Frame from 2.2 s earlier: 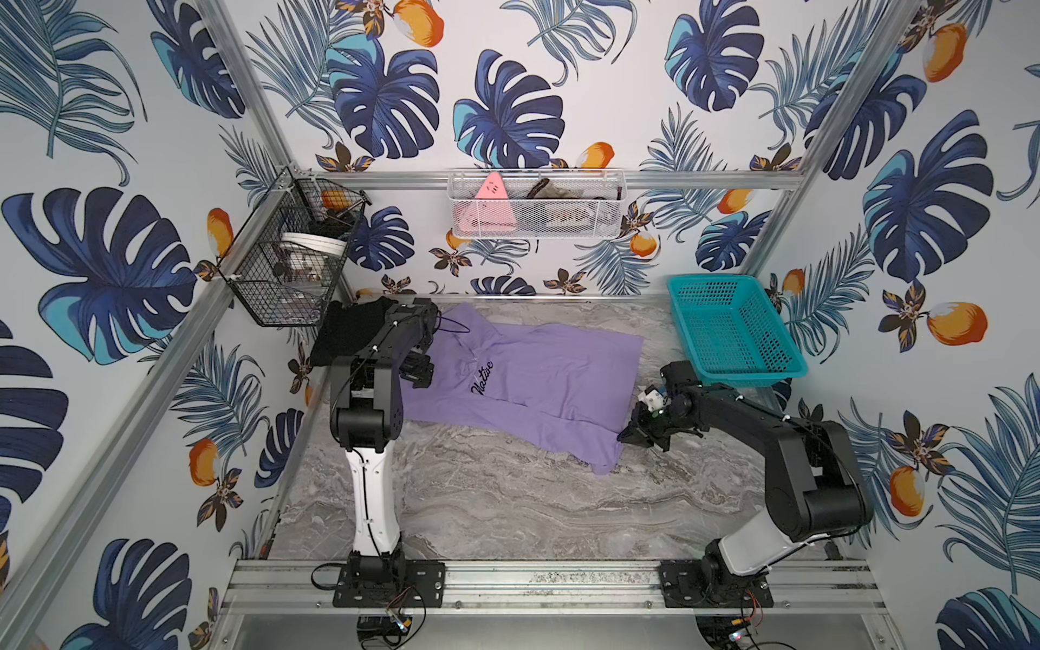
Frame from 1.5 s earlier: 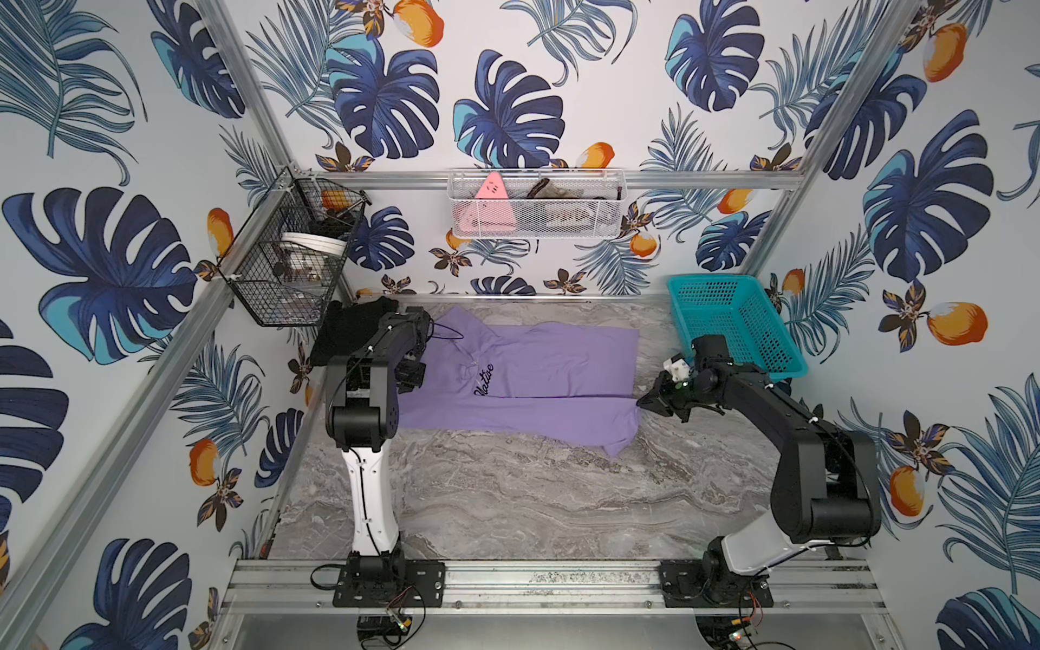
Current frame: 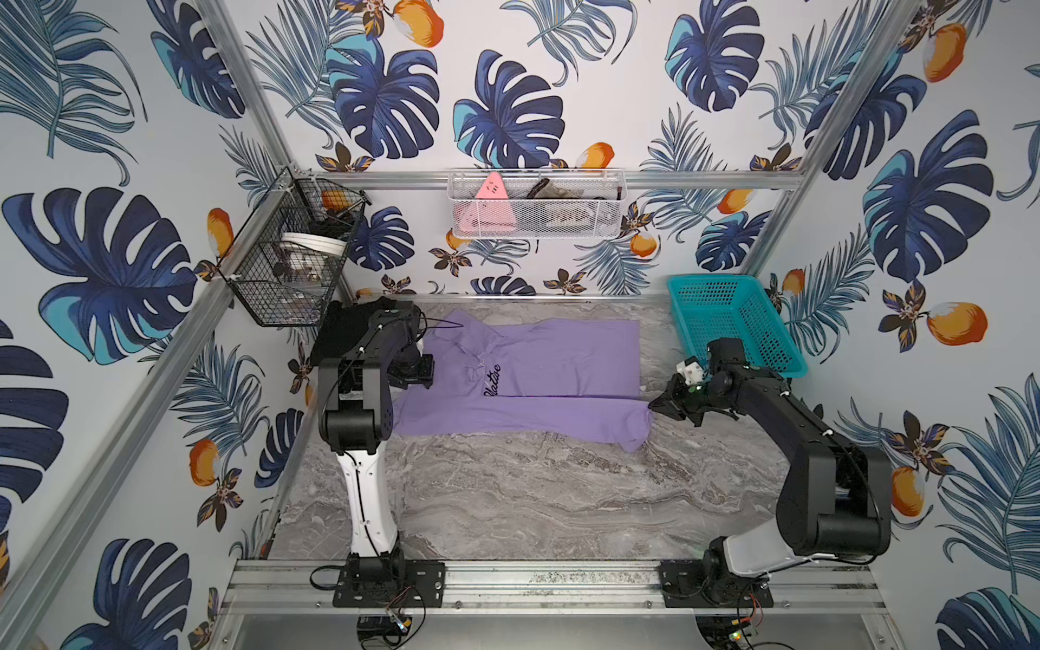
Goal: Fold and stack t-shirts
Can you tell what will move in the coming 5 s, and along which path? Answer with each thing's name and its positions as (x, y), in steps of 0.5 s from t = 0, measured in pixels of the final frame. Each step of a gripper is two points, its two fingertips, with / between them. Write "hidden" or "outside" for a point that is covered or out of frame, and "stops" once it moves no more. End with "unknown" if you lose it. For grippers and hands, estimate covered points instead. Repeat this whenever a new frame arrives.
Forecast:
robot's left gripper: (407, 388)/(429, 387) (413, 393)/(424, 393) (417, 394)/(419, 394) (414, 382)/(416, 381) (403, 387)/(427, 385) (407, 382)/(427, 380) (412, 382)/(428, 381) (416, 382)/(425, 381) (418, 380)/(421, 380) (414, 366)/(416, 366) (402, 361)/(405, 361)

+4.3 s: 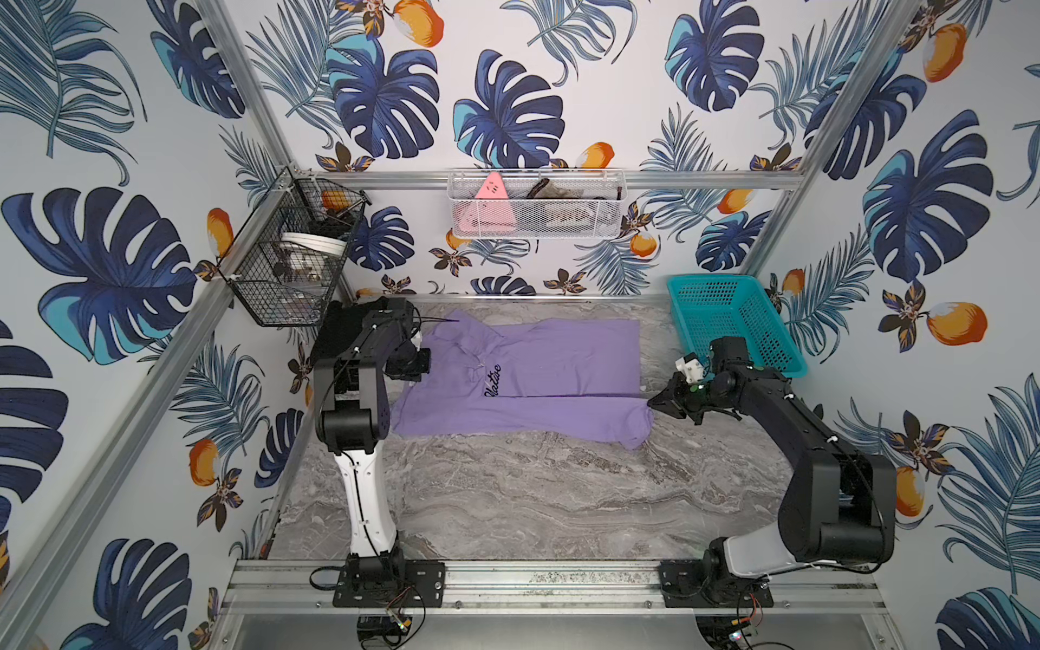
robot's left gripper: (418, 379)/(420, 379) (405, 359)/(407, 359) (403, 358)/(406, 358) (388, 349)/(391, 349) (396, 315)/(398, 315) (388, 328)/(391, 328) (386, 356)/(389, 356) (399, 349)/(402, 349) (408, 344)/(410, 344) (401, 351)/(419, 352) (369, 381)/(409, 386)
robot's right gripper: (649, 404)/(649, 404) (650, 396)/(651, 396) (645, 381)/(646, 381) (645, 392)/(646, 393) (646, 347)/(646, 348) (648, 370)/(649, 371) (646, 399)/(646, 400) (644, 395)/(645, 395) (641, 390)/(641, 390) (628, 385)/(640, 392) (630, 402)/(651, 416)

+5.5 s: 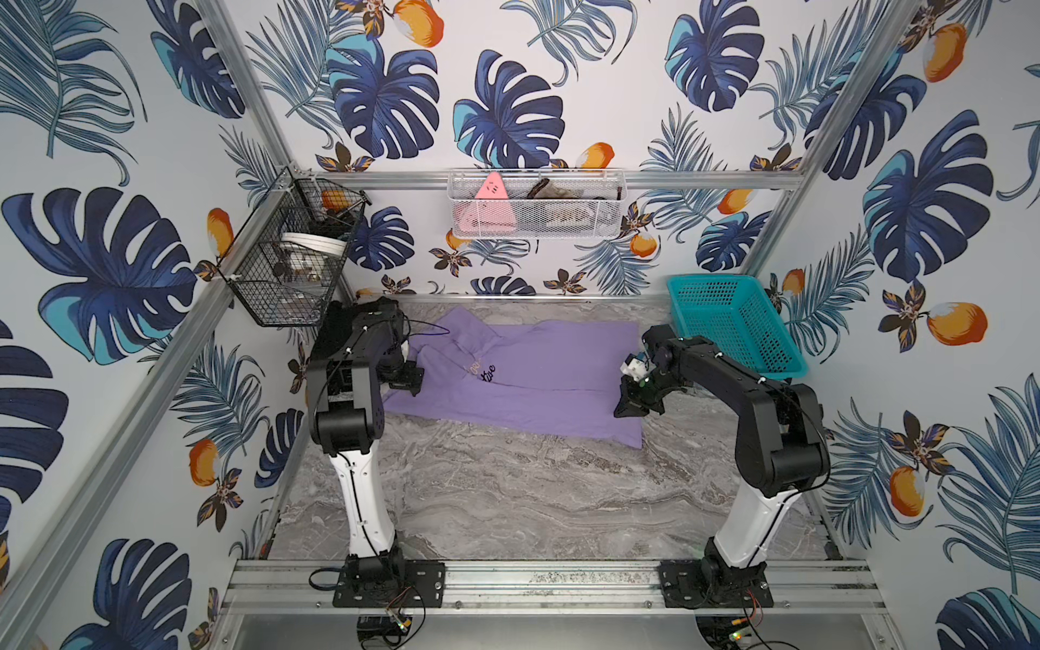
purple t-shirt: (520, 375) (520, 375) (520, 375) (508, 388) (494, 393) (531, 364) (536, 366) (521, 372) (514, 377) stops
robot's left gripper: (379, 392)/(415, 395) (353, 421)/(393, 430) (377, 403)/(410, 406) (358, 434)/(392, 440) (354, 422)/(390, 428) (347, 400)/(385, 406) (383, 396)/(418, 395) (392, 411)/(426, 416) (377, 420)/(412, 426) (375, 410)/(413, 415) (359, 408)/(400, 411)
robot's right gripper: (615, 415)/(616, 415) (607, 402)/(608, 402) (582, 401)/(583, 401) (549, 376)/(559, 379) (473, 379)/(490, 390) (519, 352)/(536, 357) (520, 362)/(541, 365) (494, 365)/(513, 368) (470, 381)/(484, 385) (447, 386)/(461, 391) (450, 386)/(451, 386)

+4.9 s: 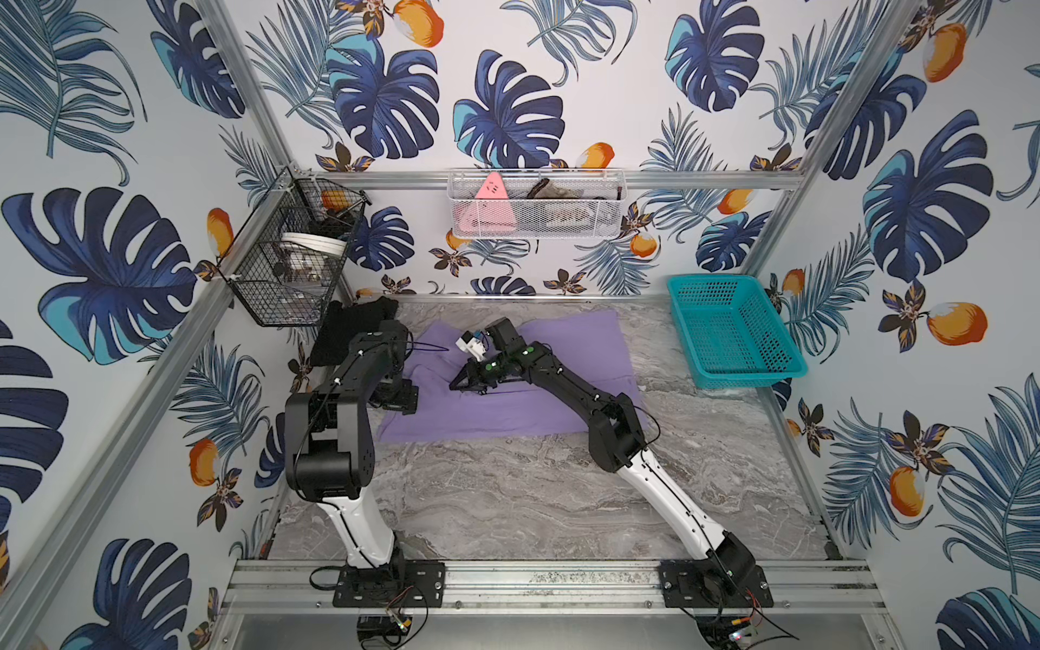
robot's left gripper: (364, 409)/(404, 413) (342, 379)/(384, 378) (338, 364)/(379, 361) (349, 378)/(390, 373) (351, 379)/(391, 374) (350, 382)/(391, 377) (349, 385)/(390, 381) (348, 386)/(390, 381) (349, 387)/(390, 381) (350, 388)/(391, 382) (357, 398)/(398, 392)
robot's right gripper: (449, 387)/(450, 387) (444, 398)/(445, 398) (442, 439)/(455, 431) (450, 407)/(460, 400) (453, 411)/(463, 404) (449, 414)/(459, 407) (445, 418)/(446, 417) (442, 393)/(442, 393) (451, 363)/(452, 362) (464, 355)/(465, 354) (465, 360)/(492, 345)

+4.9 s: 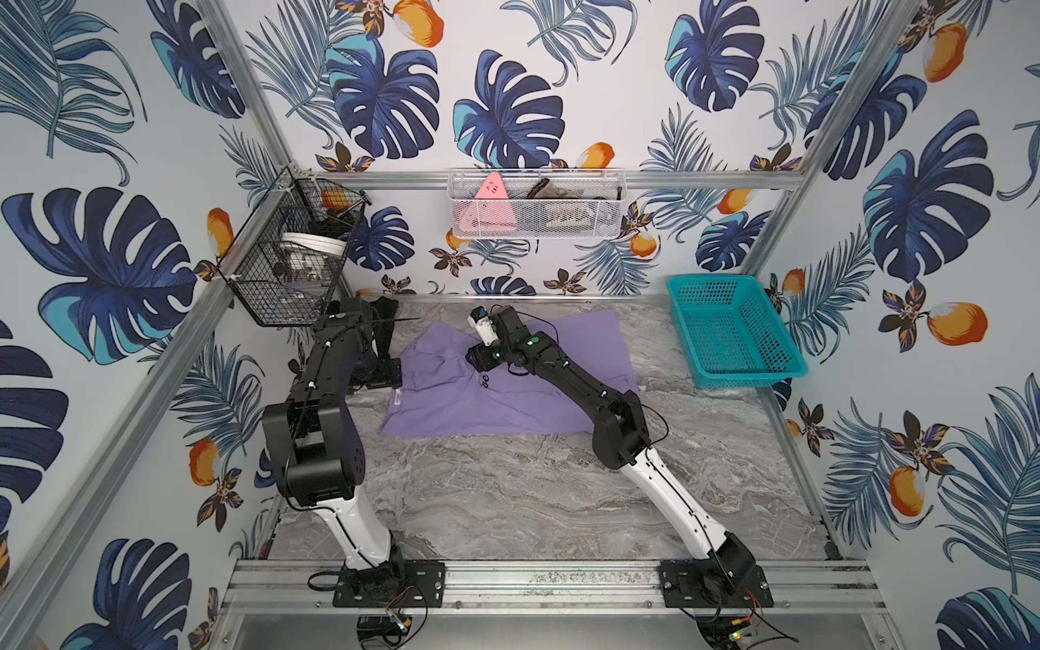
robot's left gripper: (353, 393)/(395, 387) (370, 436)/(410, 428) (352, 458)/(392, 456) (348, 395)/(388, 391) (387, 371)/(420, 365) (405, 379)/(439, 375) (401, 362)/(436, 359) (416, 354)/(450, 352) (428, 351)/(459, 348) (435, 347)/(452, 345) (438, 339)/(441, 339)
robot's right gripper: (466, 357)/(485, 347) (490, 339)/(499, 334) (503, 332)/(503, 332) (511, 345)/(512, 345) (521, 343)/(521, 343) (546, 365)/(546, 364) (568, 359)/(568, 359) (581, 366)/(582, 365) (579, 370)/(584, 369) (582, 371)/(586, 370) (602, 362)/(605, 361)

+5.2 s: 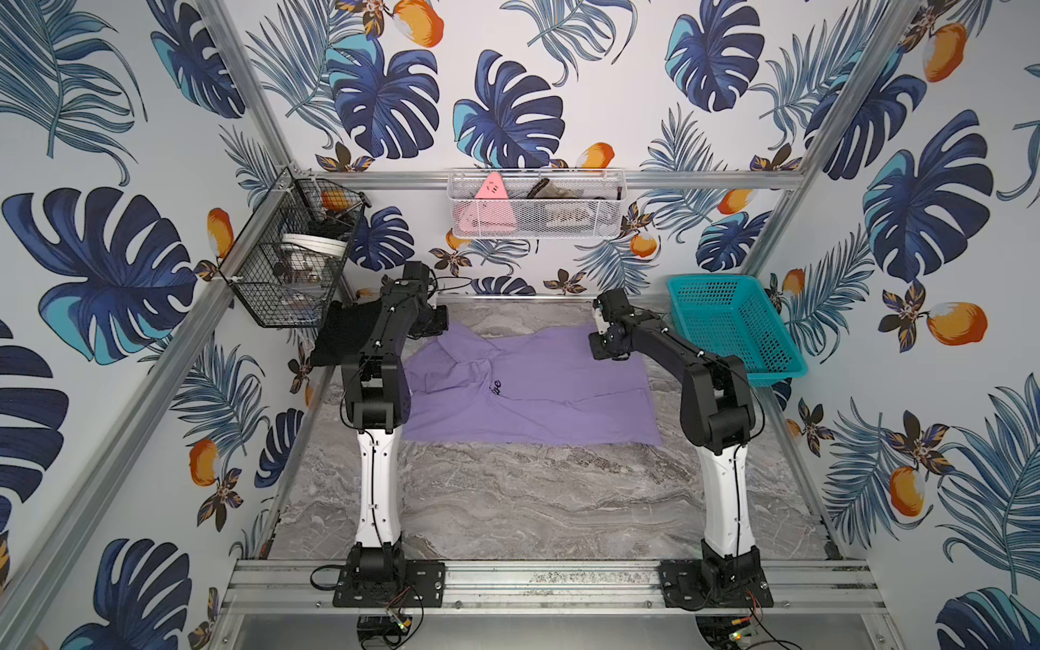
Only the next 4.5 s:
robot's left gripper: (438, 332)/(441, 332) (441, 317)/(444, 317) (447, 290)/(450, 290) (447, 290)/(450, 289) (445, 293)/(448, 293) (443, 281)/(446, 281) (430, 284)/(434, 283) (435, 327)/(439, 326) (435, 363)/(438, 362) (420, 388)/(446, 387)
robot's right gripper: (601, 349)/(606, 348) (607, 320)/(630, 320) (621, 321)/(645, 323) (624, 322)/(640, 323) (628, 320)/(630, 320) (632, 301)/(633, 301) (647, 305)/(648, 305) (646, 330)/(647, 330) (649, 349)/(650, 350) (649, 361)/(652, 362)

